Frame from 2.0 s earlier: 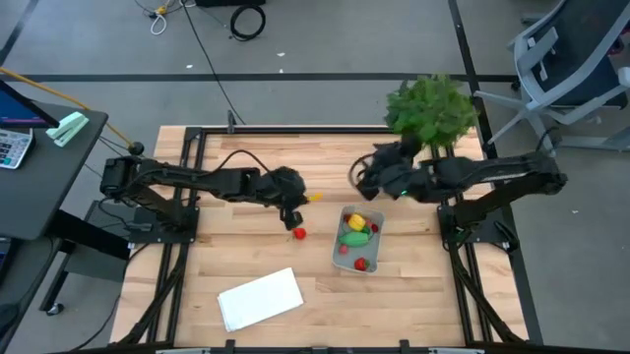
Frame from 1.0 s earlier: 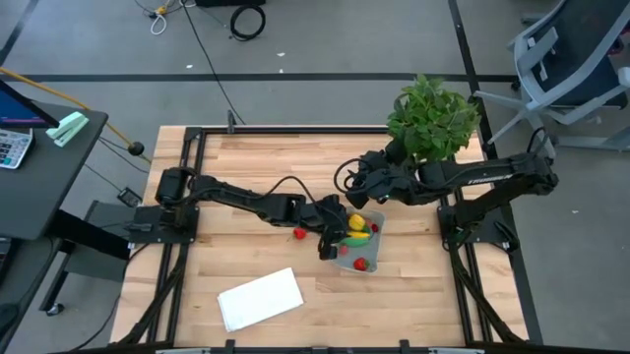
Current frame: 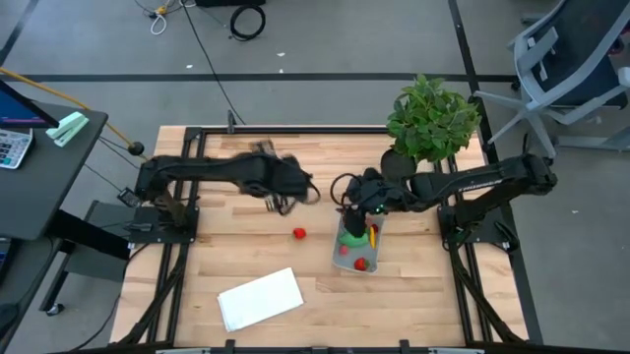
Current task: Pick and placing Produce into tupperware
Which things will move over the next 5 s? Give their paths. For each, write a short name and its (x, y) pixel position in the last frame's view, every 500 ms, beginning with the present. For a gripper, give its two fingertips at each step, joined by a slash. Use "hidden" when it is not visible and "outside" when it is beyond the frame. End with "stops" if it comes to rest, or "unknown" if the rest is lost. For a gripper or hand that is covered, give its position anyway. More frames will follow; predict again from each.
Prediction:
red toy strawberry: (299, 233) hidden hidden hidden hidden hidden hidden hidden hidden (281, 209) (281, 209)
robot's left gripper: (274, 168)/(277, 179) (233, 124)/(240, 133) (207, 114)/(214, 123) (208, 115)/(216, 125) (214, 118)/(222, 127) stops
robot's right gripper: (336, 209)/(343, 194) (318, 231)/(319, 214) (290, 246)/(287, 230) (289, 245)/(286, 231) (291, 244)/(288, 231) (290, 240)/(288, 228) (290, 230)/(290, 229) (284, 216)/(284, 216) (300, 222)/(300, 220) (289, 226)/(289, 214) (282, 231)/(280, 218)

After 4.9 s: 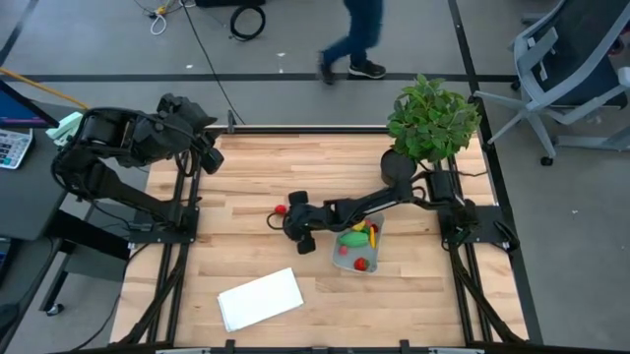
red toy strawberry: (281, 209) (281, 209) (281, 209) hidden hidden hidden hidden (296, 201) (299, 192) hidden hidden
robot's right gripper: (285, 231)/(283, 218) (279, 227)/(276, 214) (273, 226)/(271, 213) (263, 228)/(261, 215) (268, 227)/(265, 215) (275, 228)/(271, 218) (273, 220)/(271, 210) (277, 216)/(277, 203) (280, 207)/(280, 193) (284, 192)/(290, 179) (300, 200)/(306, 186)

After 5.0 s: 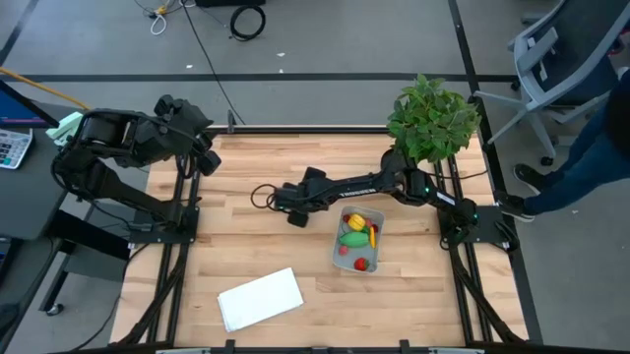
robot's right gripper: (300, 200)/(306, 186) (307, 200)/(313, 187) (308, 200)/(312, 187) (313, 198)/(316, 186) (320, 199)/(320, 186) (319, 191)/(318, 178) (311, 194)/(311, 181) (312, 190)/(312, 183) (312, 188)/(312, 188) (313, 176)/(313, 176) (356, 221)/(356, 221)

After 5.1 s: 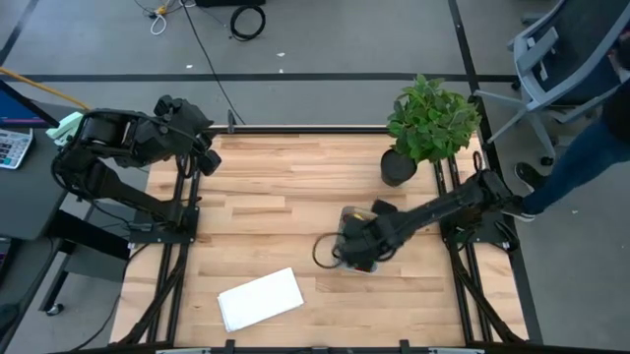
robot's left gripper: (213, 123)/(219, 131) (213, 123)/(219, 131) (199, 117)/(204, 126) (144, 120)/(148, 125) (200, 174)/(198, 182) (235, 191)/(233, 199) (235, 195)/(233, 202) (240, 193)/(239, 201) (244, 197)/(243, 205) (245, 199)/(245, 206) (248, 204)/(248, 211)
robot's right gripper: (364, 229)/(364, 229) (362, 238)/(365, 231) (382, 211)/(387, 200) (423, 175)/(429, 164) (387, 218)/(389, 205) (370, 198)/(372, 188) (386, 191)/(389, 182) (388, 186)/(391, 178) (387, 191)/(390, 184) stops

